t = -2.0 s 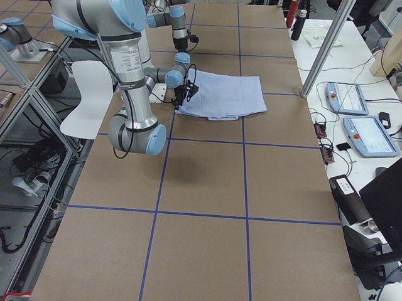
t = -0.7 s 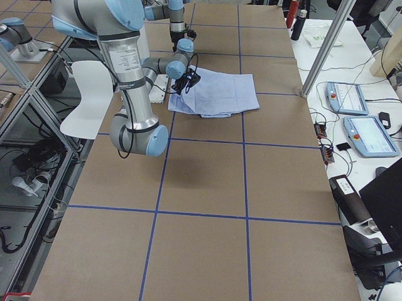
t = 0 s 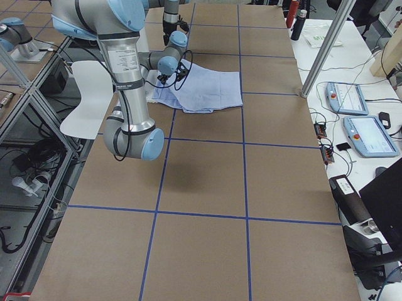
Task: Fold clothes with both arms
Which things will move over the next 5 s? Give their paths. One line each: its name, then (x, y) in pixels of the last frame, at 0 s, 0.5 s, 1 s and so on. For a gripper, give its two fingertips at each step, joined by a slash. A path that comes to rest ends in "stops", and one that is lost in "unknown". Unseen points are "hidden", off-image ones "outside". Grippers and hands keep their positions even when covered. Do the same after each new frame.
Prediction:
light blue shirt: (198, 88) (195, 86) (192, 84) (193, 83) (197, 83) (201, 83) (204, 84) stops
robot's left gripper: (168, 55)/(168, 56) (157, 50)/(157, 50) (168, 44)/(168, 44) (186, 43)/(186, 43) (202, 47)/(202, 47) (211, 56)/(211, 56) (217, 61)/(217, 61) (222, 63)/(222, 63) (222, 58)/(228, 63) (223, 55)/(229, 60) (221, 47)/(227, 53)
robot's right gripper: (163, 84)/(163, 84) (153, 78)/(152, 79) (161, 77)/(161, 78) (181, 74)/(181, 74) (204, 77)/(204, 77) (218, 82)/(217, 82) (223, 89)/(223, 89) (228, 91)/(225, 94) (232, 88)/(225, 96) (230, 81)/(223, 91) (214, 68)/(210, 80)

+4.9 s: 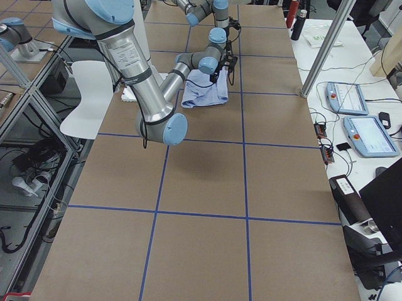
robot's left gripper: (221, 50)/(228, 56) (221, 41)/(226, 47) (222, 38)/(226, 45) (222, 37)/(227, 44) (223, 37)/(227, 44) (223, 37)/(227, 43) (223, 37)/(227, 43) (223, 36)/(228, 43) (224, 35)/(229, 41) stops
robot's right gripper: (220, 70)/(214, 82) (203, 66)/(203, 78) (193, 74)/(198, 81) (191, 78)/(196, 83) (190, 80)/(195, 84) (190, 82)/(194, 85) (192, 83)/(192, 83) (201, 82)/(201, 82) (217, 83)/(217, 83) (230, 88)/(230, 88) (234, 92)/(234, 92)

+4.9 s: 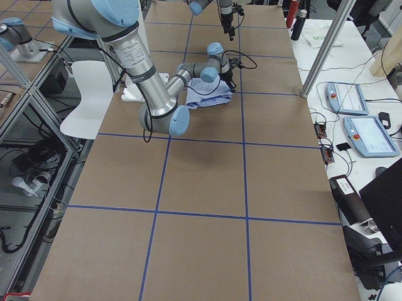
robot's left gripper: (226, 35)/(231, 41) (226, 35)/(231, 42) (226, 35)/(232, 41) (230, 30)/(233, 36) (235, 20)/(236, 27) outside/(239, 7) outside outside outside outside outside
robot's right gripper: (234, 92)/(234, 92) (236, 94)/(236, 94) (239, 95)/(240, 97) (247, 97)/(252, 106) (255, 109)/(261, 122) (252, 130)/(259, 145) (245, 153)/(252, 170) (239, 168)/(244, 187) (233, 174)/(236, 195) (229, 174)/(230, 195) (222, 179)/(222, 200)

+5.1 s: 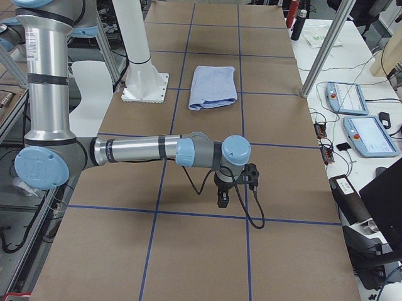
robot's left gripper: outside outside outside outside outside outside outside outside outside/(223, 2) stops
robot's right gripper: (220, 181)/(220, 203) (218, 192)/(217, 214) (219, 195)/(218, 217) (219, 195)/(218, 218) (220, 195)/(219, 218) stops

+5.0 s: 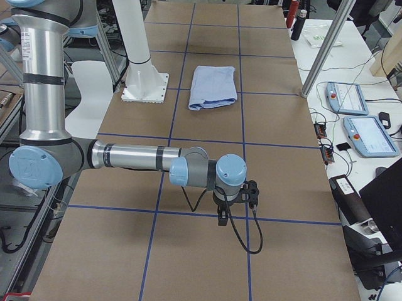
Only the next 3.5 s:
robot's right gripper: (221, 197)/(221, 220) (221, 197)/(221, 220) (221, 198)/(220, 221) (222, 196)/(221, 219) (225, 190)/(223, 212) stops

